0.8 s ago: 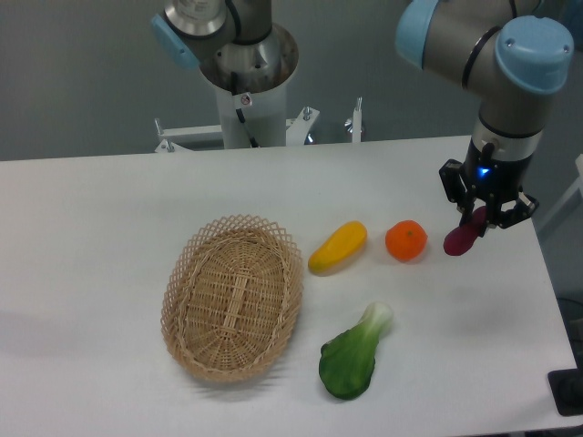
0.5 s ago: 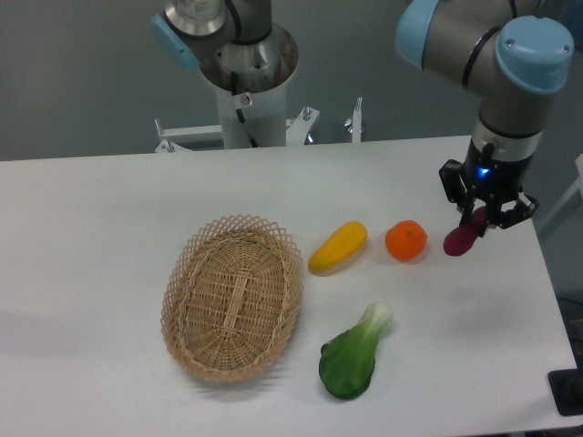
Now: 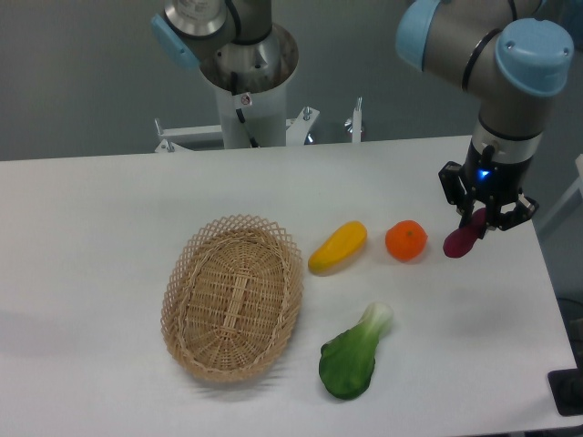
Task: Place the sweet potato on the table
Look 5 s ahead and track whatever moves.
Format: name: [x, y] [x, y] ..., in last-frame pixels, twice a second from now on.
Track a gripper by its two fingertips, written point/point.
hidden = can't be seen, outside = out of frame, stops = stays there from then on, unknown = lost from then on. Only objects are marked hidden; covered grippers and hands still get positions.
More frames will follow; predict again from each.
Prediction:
purple sweet potato: [465, 234] [470, 245] [471, 290] [462, 313] [452, 312] [442, 310] [435, 309] stops
gripper: [481, 233]/[465, 225] [485, 243]/[469, 235] [488, 288]/[472, 281] [478, 311]/[463, 305] [462, 312]/[447, 305] [448, 307]/[434, 299] [470, 312]/[425, 288] [493, 309]/[443, 288] [527, 267]/[474, 244] [546, 210]/[500, 178] [544, 202]/[499, 171]

